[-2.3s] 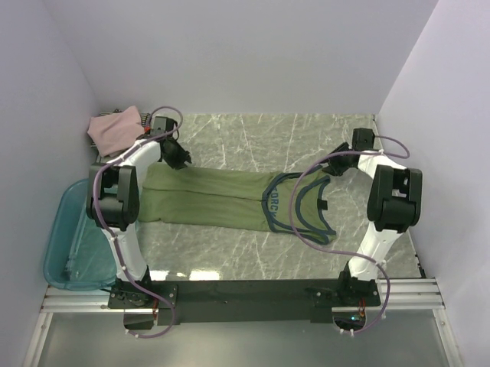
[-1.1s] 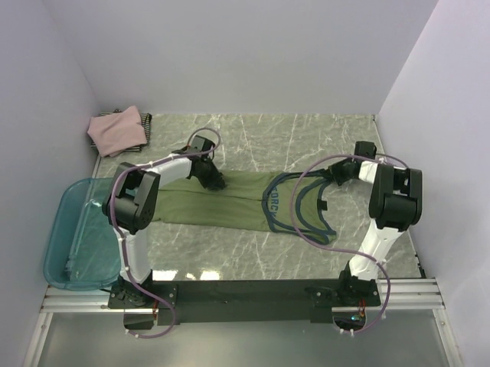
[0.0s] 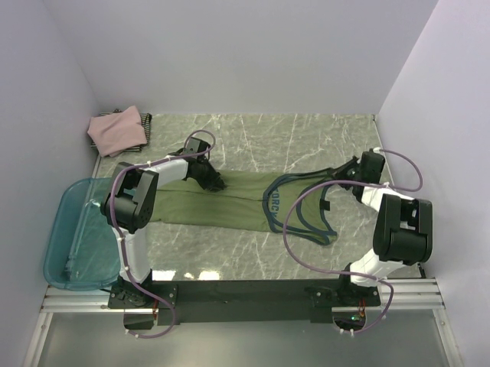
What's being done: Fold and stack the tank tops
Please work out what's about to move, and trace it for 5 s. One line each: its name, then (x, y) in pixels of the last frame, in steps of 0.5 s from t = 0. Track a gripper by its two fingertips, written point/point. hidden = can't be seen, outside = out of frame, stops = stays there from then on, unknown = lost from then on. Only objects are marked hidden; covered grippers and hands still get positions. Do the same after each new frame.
olive green tank top with navy trim: (239, 202) (239, 202) (239, 202) (239, 202) (239, 202) (239, 202) (241, 199) (255, 191) (274, 187) stops
robot's left gripper: (223, 189)/(225, 187) (222, 189)/(225, 186) (222, 185)/(227, 181) (195, 171)/(200, 166) (164, 185)/(171, 178) (161, 193)/(169, 186) (162, 199)/(169, 191) (188, 210)/(194, 200) (220, 215)/(227, 204) (210, 228)/(220, 211) (183, 198)/(193, 182)
robot's right gripper: (330, 172)/(330, 172) (329, 186)/(329, 187) (329, 177)/(333, 183) (333, 175)/(337, 182) (309, 195)/(314, 203) (303, 198)/(307, 206) (299, 188)/(304, 196) (311, 167)/(315, 173) (330, 153)/(335, 158) (334, 149)/(339, 154) (341, 139)/(347, 145)

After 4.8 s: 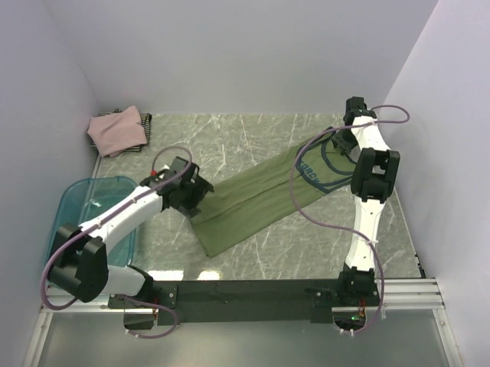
robot's left gripper: (200, 210)/(212, 192) (178, 198)/(189, 185) (178, 210)/(188, 200) (180, 205)/(186, 198) (183, 202)/(184, 200) (184, 200)/(184, 200) (183, 200)/(183, 200) (170, 210)/(170, 210) (176, 191)/(176, 191) (205, 168)/(205, 168) (225, 159)/(225, 159)
robot's right gripper: (336, 148)/(342, 153) (333, 138)/(341, 143) (249, 199)/(257, 198) (208, 235)/(216, 231) (201, 253)/(210, 246) (204, 255)/(212, 250) (209, 253)/(209, 253) (197, 257)/(197, 257) (201, 237)/(201, 237) (226, 218)/(226, 218) (248, 210)/(248, 210)

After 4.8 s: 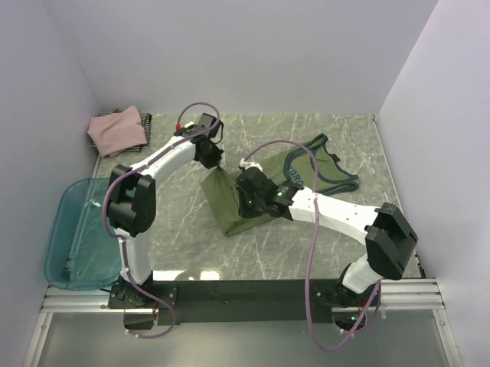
olive green tank top with navy trim: (278, 184) (281, 183) (283, 182) (284, 181) (285, 180) (286, 180) (286, 180) (286, 180) (287, 179) (291, 178) (291, 178)
robot's left gripper: (217, 164)/(217, 164) (234, 155)/(234, 155) (247, 156)/(247, 156) (254, 153)/(254, 153) (260, 151)/(260, 151) (270, 157)/(271, 156) (258, 152)/(269, 142) (228, 177)/(238, 168) (227, 196)/(238, 188) (229, 190)/(239, 182) (229, 187)/(238, 180)
robot's right gripper: (240, 213)/(240, 213) (255, 207)/(255, 207) (273, 204)/(273, 204) (278, 206)/(278, 206) (284, 202)/(284, 202) (292, 206)/(293, 206) (302, 197)/(308, 198) (277, 178)/(282, 179) (286, 186)/(290, 186) (265, 183)/(270, 183) (243, 218)/(249, 215)

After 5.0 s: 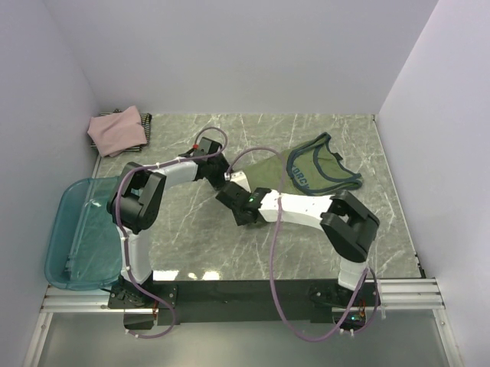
olive green tank top with navy trim: (291, 178) (291, 178) (291, 179) (283, 183) (249, 188) (242, 194) (248, 193) (252, 193) (256, 193) (262, 195) (269, 196)
robot's left gripper: (229, 187)/(238, 180) (231, 184)/(235, 181) (231, 183)/(233, 181) (226, 182)/(226, 182) (183, 185)/(183, 185) (183, 163)/(183, 163) (216, 148)/(216, 148) (242, 148)/(242, 148) (266, 154)/(266, 154) (279, 164)/(279, 164) (286, 160)/(297, 154)
robot's right gripper: (243, 218)/(249, 215) (251, 222)/(257, 219) (250, 222)/(254, 220) (242, 225)/(242, 225) (199, 219)/(199, 219) (197, 211)/(197, 211) (224, 197)/(224, 197) (249, 195)/(249, 195) (266, 202)/(266, 202) (279, 211)/(279, 211) (288, 219)/(296, 222)

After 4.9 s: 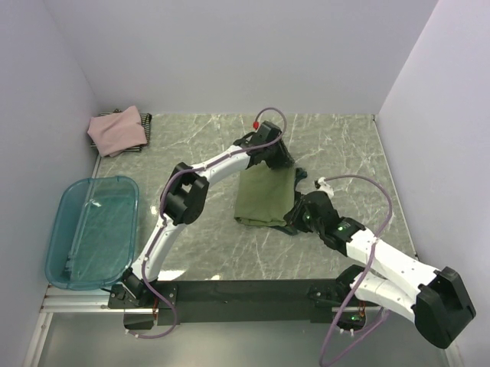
olive green tank top with navy trim: (269, 196) (269, 196) (269, 196) (270, 198) (270, 198) (271, 199) (272, 199) (272, 199) (272, 199) (271, 199) (257, 181)
robot's left gripper: (286, 166)/(293, 162) (251, 136)/(262, 128) (226, 176)/(238, 170) (227, 189)/(240, 182) (229, 190)/(241, 182) (234, 194)/(245, 186) (240, 192)/(252, 185) (241, 192)/(252, 185) (243, 192)/(253, 186) (248, 190)/(254, 188) (240, 173)/(240, 173)
robot's right gripper: (285, 217)/(289, 218) (290, 198)/(299, 202) (293, 214)/(293, 214) (293, 218)/(297, 219) (288, 174)/(292, 176) (299, 185)/(300, 186) (294, 175)/(297, 177) (251, 192)/(253, 192) (251, 197)/(254, 198) (251, 197)/(253, 198) (250, 181)/(258, 183)

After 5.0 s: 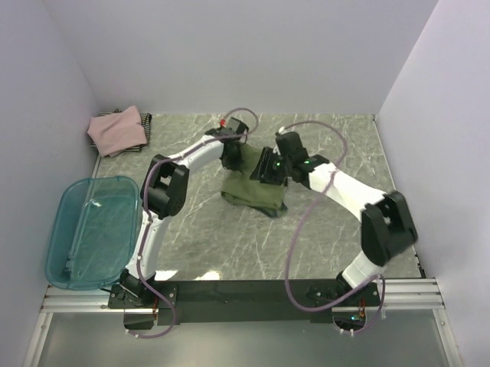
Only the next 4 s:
olive green tank top with navy trim: (256, 180) (188, 148) (165, 139) (150, 133) (137, 130) (125, 126) stops
robot's left gripper: (236, 170)/(236, 170) (163, 142)/(163, 142) (143, 127)/(143, 127) (132, 116)/(132, 116) (120, 105)/(120, 105) (101, 109)/(101, 109) (87, 125)/(103, 115) (87, 110)/(105, 98) (171, 111)/(193, 103)
robot's right gripper: (251, 178)/(259, 181) (255, 175)/(264, 177) (253, 183)/(262, 185) (249, 187)/(257, 189) (248, 190)/(256, 191) (245, 196)/(254, 197) (245, 198)/(254, 199) (246, 195)/(256, 196) (258, 168)/(277, 171)

